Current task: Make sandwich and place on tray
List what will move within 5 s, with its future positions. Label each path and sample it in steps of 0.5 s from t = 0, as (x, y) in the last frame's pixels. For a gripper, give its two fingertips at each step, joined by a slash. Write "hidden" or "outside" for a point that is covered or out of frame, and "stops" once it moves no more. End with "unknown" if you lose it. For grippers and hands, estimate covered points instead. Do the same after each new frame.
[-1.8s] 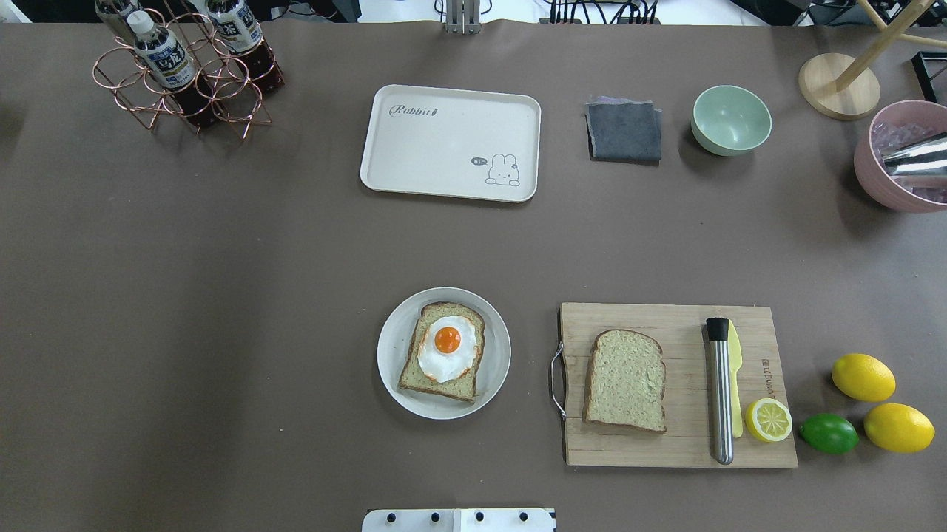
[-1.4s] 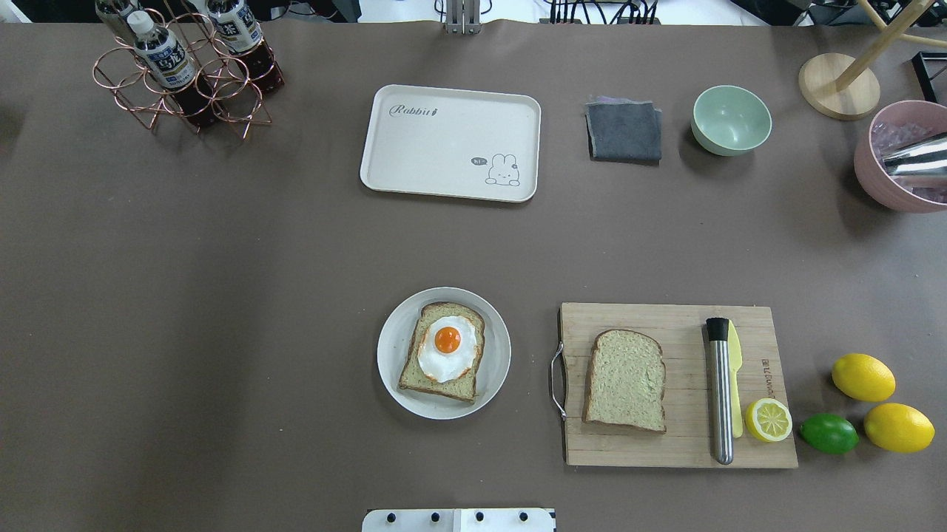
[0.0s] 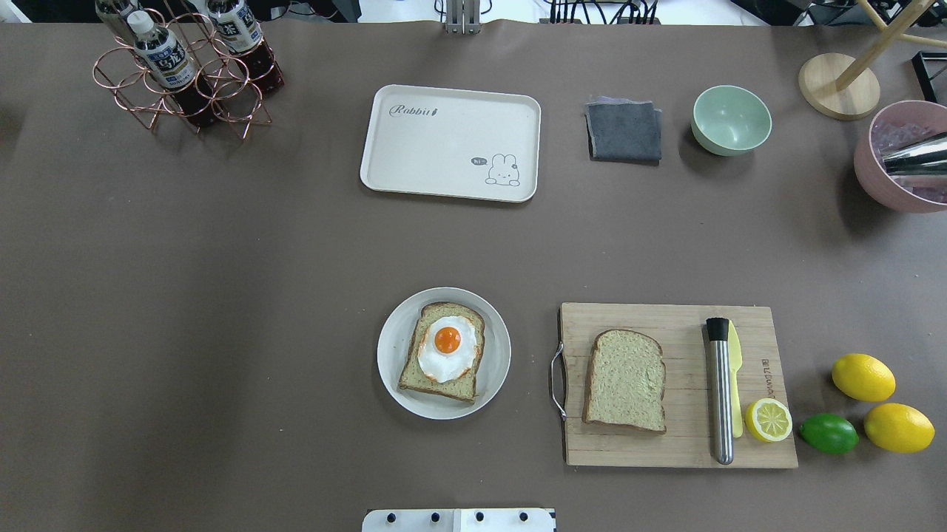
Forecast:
plain bread slice: (626, 381) (626, 381) (626, 381) (626, 381) (626, 381) (626, 381) (625, 381) (625, 380) (549, 346) (485, 335) (465, 342)
robot's right gripper: outside (874, 269)/(915, 263) (761, 279)/(805, 284) (668, 307)/(710, 316) (643, 348)/(684, 353) (643, 372)/(679, 374) (651, 375)/(668, 376) (649, 367)/(652, 367) (589, 332)/(592, 332) (509, 330)/(512, 330) (478, 339)/(480, 340)

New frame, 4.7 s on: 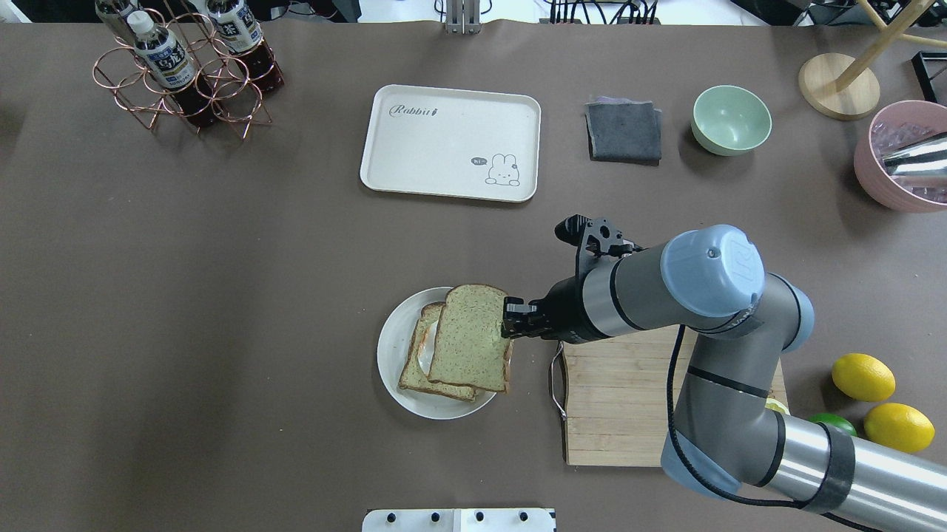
plain bread slice: (472, 338) (462, 343) (451, 348) (444, 352) (444, 352) (444, 352) (444, 352) (444, 352) (444, 352) (447, 339) (453, 318)
round white plate: (444, 353) (444, 353) (444, 353) (444, 353) (444, 353) (444, 353) (444, 353) (444, 353) (444, 353) (446, 340) (451, 318)
bread slice with egg topping: (442, 352) (442, 352) (442, 352) (442, 352) (442, 352) (442, 352) (442, 352) (442, 352) (442, 352) (445, 339) (450, 319)
robot's left gripper: outside outside outside outside (89, 265)/(143, 259) (252, 333)/(304, 328) (325, 358)/(375, 357) (351, 357)/(395, 357) (368, 360)/(401, 360) (388, 361)/(390, 361) (392, 310)/(393, 310)
robot's right gripper: (493, 335)/(496, 336) (478, 341)/(480, 341) (477, 347)/(481, 348) (467, 338)/(500, 344) (512, 297)/(561, 311) (627, 276)/(675, 286) (686, 279)/(734, 287) (703, 288)/(752, 295) (709, 293)/(758, 299) (712, 295)/(760, 301) (717, 294)/(766, 301)

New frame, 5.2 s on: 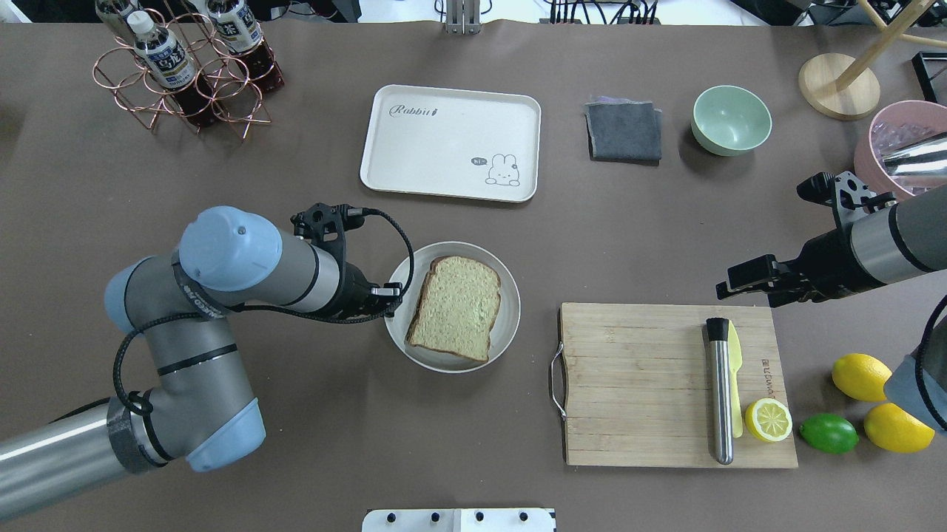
plain bread slice: (456, 307) (455, 214) (454, 137) (454, 129) stops
round white plate: (453, 307) (451, 217) (450, 143) (450, 133) stops
bread slice with egg topping: (453, 309) (453, 217) (453, 142) (453, 133) stops
robot's left gripper: (393, 269)/(395, 268) (393, 182)/(394, 181) (396, 153)/(398, 153) (398, 150)/(400, 149) (396, 151)/(407, 147) (366, 124)/(406, 109) (205, 95)/(261, 100) outside/(10, 119) outside outside outside
robot's right gripper: (737, 291)/(785, 297) (807, 295)/(854, 297) (819, 300)/(867, 302) (820, 299)/(868, 301) (819, 299)/(867, 300) (825, 289)/(873, 291) (879, 263)/(928, 265) outside outside outside outside

